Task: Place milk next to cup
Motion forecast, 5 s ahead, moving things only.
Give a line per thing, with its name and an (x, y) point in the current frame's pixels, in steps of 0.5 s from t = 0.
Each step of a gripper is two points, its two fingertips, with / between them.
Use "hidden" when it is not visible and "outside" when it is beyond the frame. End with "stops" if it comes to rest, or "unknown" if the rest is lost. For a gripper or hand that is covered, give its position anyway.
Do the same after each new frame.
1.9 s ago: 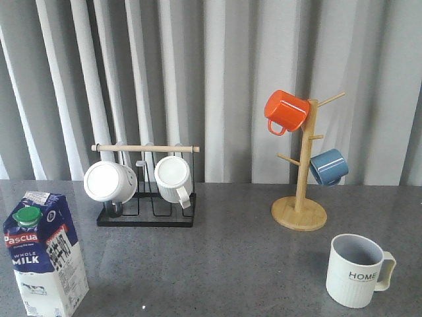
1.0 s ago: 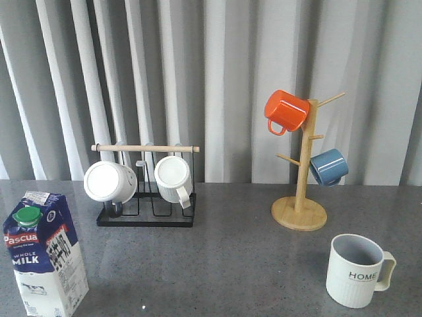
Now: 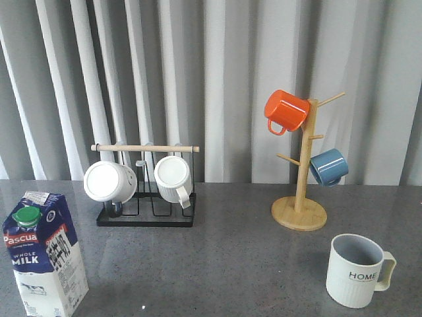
white HOME mug: (357, 271) (357, 271) (357, 271) (357, 271) (357, 271) (357, 271) (357, 271) (364, 272) (335, 258) (269, 259) (234, 269)
robot's right gripper: outside outside outside outside (399, 277)/outside (408, 293)/outside (396, 286)/outside (384, 281)/(409, 280) (352, 267)/(353, 267) (293, 267)/(295, 267) (257, 278)/(258, 278)

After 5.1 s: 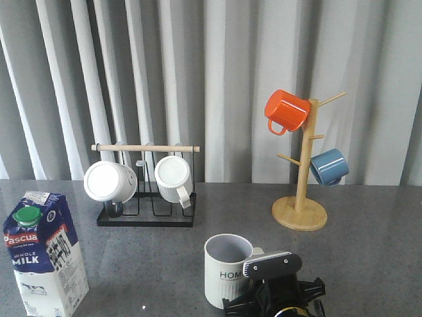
robot's left gripper: outside outside outside outside outside outside outside outside outside outside/(2, 201) (12, 222)/(56, 224)
robot's right gripper: (257, 277)/(259, 277) (253, 276)/(263, 274) (257, 285)/(272, 280) (340, 214)/(356, 211) (409, 203)/(409, 203) stops

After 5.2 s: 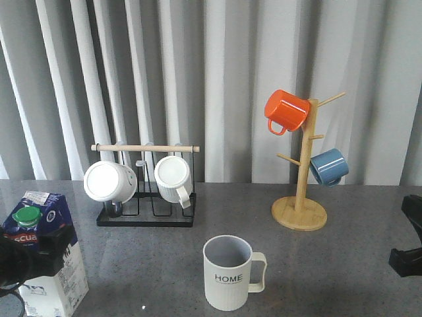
blue and white milk carton: (46, 256) (49, 255) (48, 239) (61, 225) (103, 222) (146, 235) (161, 246) (162, 250) (163, 252) stops
robot's left gripper: (24, 233)/(65, 235) (40, 244)/(63, 243) (38, 239)/(61, 237) (43, 202)/(66, 201) (79, 207)/(105, 204) (147, 222)/(172, 220) (152, 240)/(176, 238) (152, 240)/(176, 237) (152, 240)/(176, 237) (154, 245)/(190, 245) (130, 197)/(176, 194)

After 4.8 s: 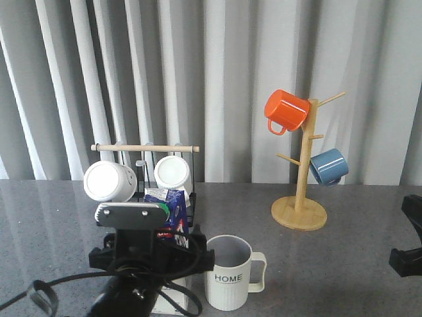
robot's left gripper: (150, 234)/(194, 234) (107, 139)/(118, 139) (117, 118)/(117, 118) (159, 223)/(159, 223) outside outside outside stops
robot's right gripper: (410, 206)/(410, 206) (410, 206)/(410, 206) (410, 206)/(410, 206) (410, 206)/(410, 206) (410, 206)/(410, 206) (410, 206)/(410, 206) (410, 206)/(410, 206) (410, 206)/(410, 206) (411, 206)/(412, 206) outside outside

